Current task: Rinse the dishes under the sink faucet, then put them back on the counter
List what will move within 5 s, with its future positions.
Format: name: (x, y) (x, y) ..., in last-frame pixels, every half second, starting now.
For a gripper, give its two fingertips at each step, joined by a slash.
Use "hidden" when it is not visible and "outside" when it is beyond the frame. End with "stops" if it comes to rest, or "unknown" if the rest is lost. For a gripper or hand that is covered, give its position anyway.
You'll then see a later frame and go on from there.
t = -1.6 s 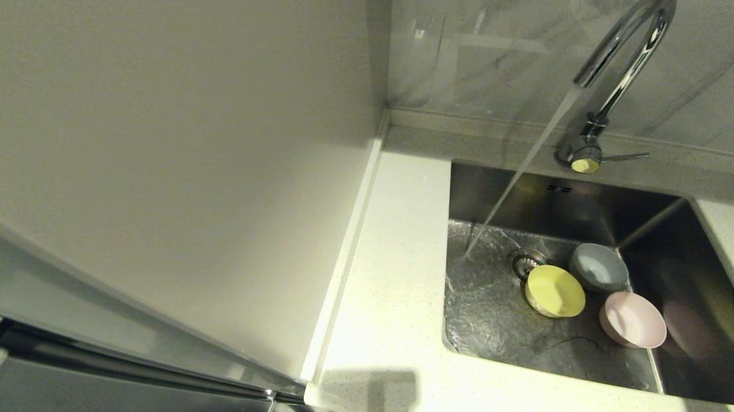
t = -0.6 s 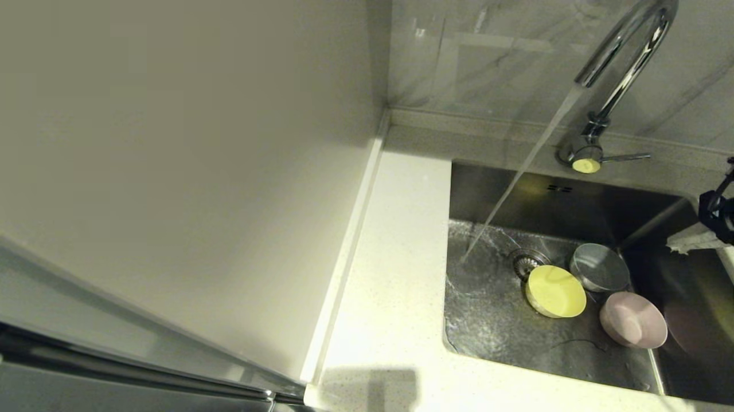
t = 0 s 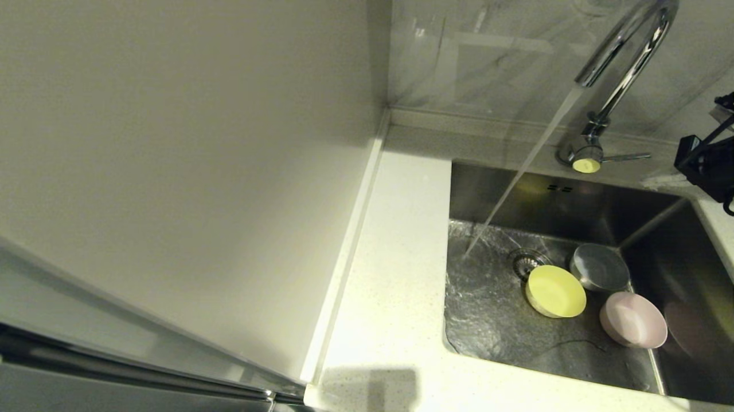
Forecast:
chrome faucet lever: (624, 158) (624, 158) (624, 158) (624, 158) (624, 158) (624, 158) (624, 158) (624, 156) (622, 150) (621, 145) (618, 141)
robot's right gripper: (641, 187)/(642, 188) (629, 178)/(630, 179) (640, 176)/(641, 177) (641, 178)/(643, 178) (636, 177)/(638, 177) (628, 177)/(629, 177) (628, 183)/(629, 183) (618, 177)/(619, 177) (613, 169)/(614, 169) (607, 155)/(608, 155) (604, 149)/(606, 149)

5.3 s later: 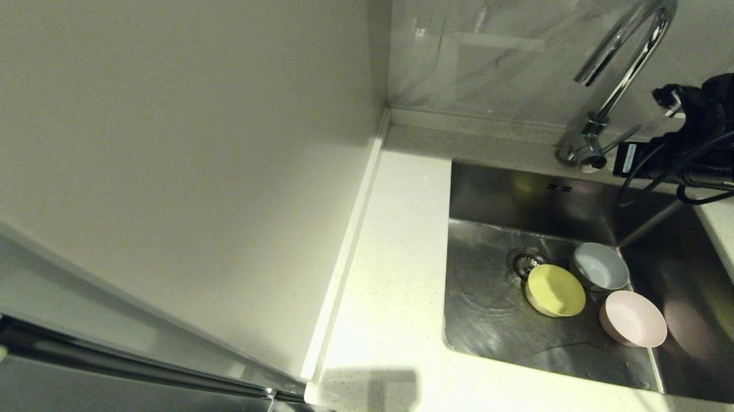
robot's right gripper: (612, 164)/(614, 164) (670, 256)/(672, 257) outside outside outside (633, 302)/(634, 302) (613, 295)/(614, 294) (605, 292)/(606, 291) (601, 291)/(602, 291) (590, 288)/(600, 281) (580, 279)/(604, 262)

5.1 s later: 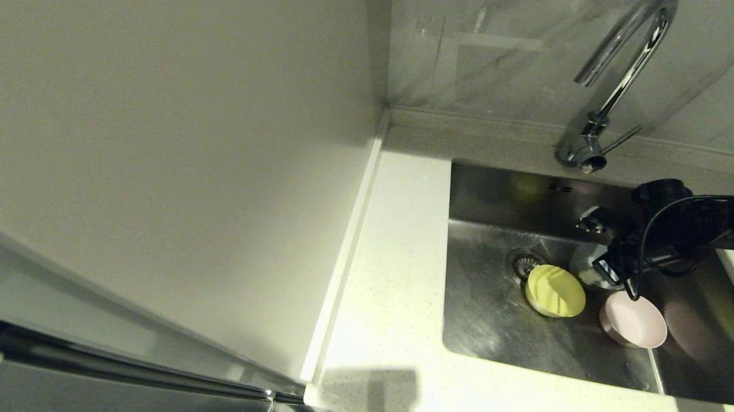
pale blue bowl: (600, 268) (600, 268) (600, 268) (600, 268) (600, 268) (600, 268) (600, 268) (603, 269) (606, 271) (599, 269) (581, 270)
robot's right gripper: (582, 279)/(607, 262) (576, 293)/(613, 279) (541, 272)/(587, 273) (546, 255)/(591, 259) (553, 261)/(598, 265) (553, 259)/(597, 263) (559, 260)/(593, 263) (580, 263)/(581, 263) (579, 264)/(580, 264) (577, 259)/(578, 259) (563, 256)/(564, 256)

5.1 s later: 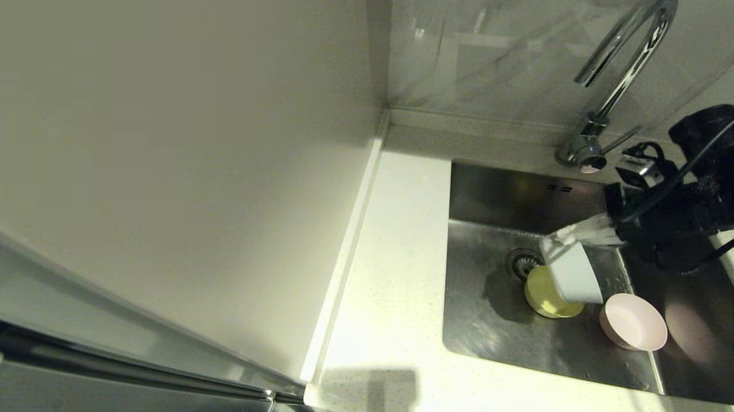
pale blue bowl: (573, 271) (578, 222) (602, 191) (586, 178) (585, 152) (646, 84) (711, 49) (733, 59) (733, 103) (732, 147) (730, 185)
robot's right gripper: (559, 243)/(560, 244) (559, 173)/(559, 175) (556, 152)/(556, 154) (554, 139)/(555, 141) (567, 120)/(567, 122) (653, 34)/(652, 36) outside outside outside outside outside

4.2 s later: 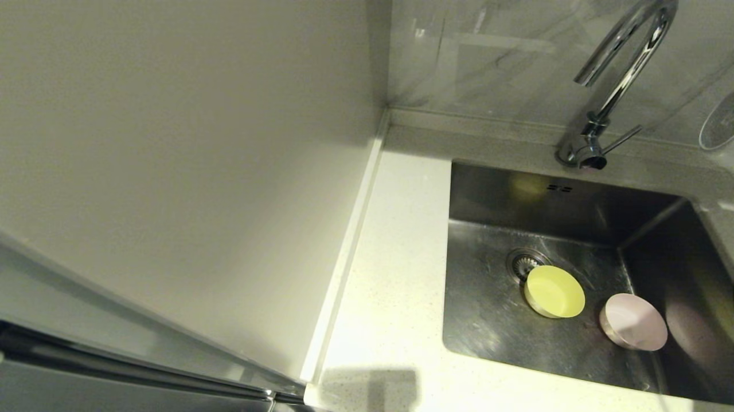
pale blue bowl: (733, 125) (731, 162) (729, 200) (728, 223) (731, 215) (733, 207) (733, 210) (733, 215) (733, 220) stops
robot's right gripper: outside outside outside outside outside (721, 211)/(722, 211) (724, 206)/(725, 206) (731, 216)/(733, 216) (728, 220)/outside (719, 216)/outside (701, 196)/outside

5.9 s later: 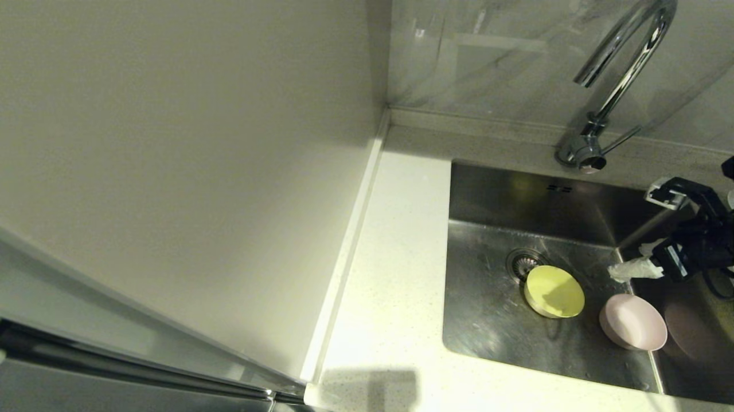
yellow bowl: (555, 292) (555, 292) (555, 292) (555, 292) (555, 292) (555, 292) (555, 291) (555, 289) (558, 286) (569, 279) (579, 272)
robot's right gripper: (609, 274)/(640, 255) (577, 287)/(603, 265) (557, 296)/(582, 275) (552, 286)/(582, 267) (549, 287)/(578, 269) (545, 285)/(574, 268) (544, 286)/(573, 269) (547, 280)/(578, 264) (557, 277)/(578, 268) (569, 275)/(569, 275) (584, 269)/(585, 268)

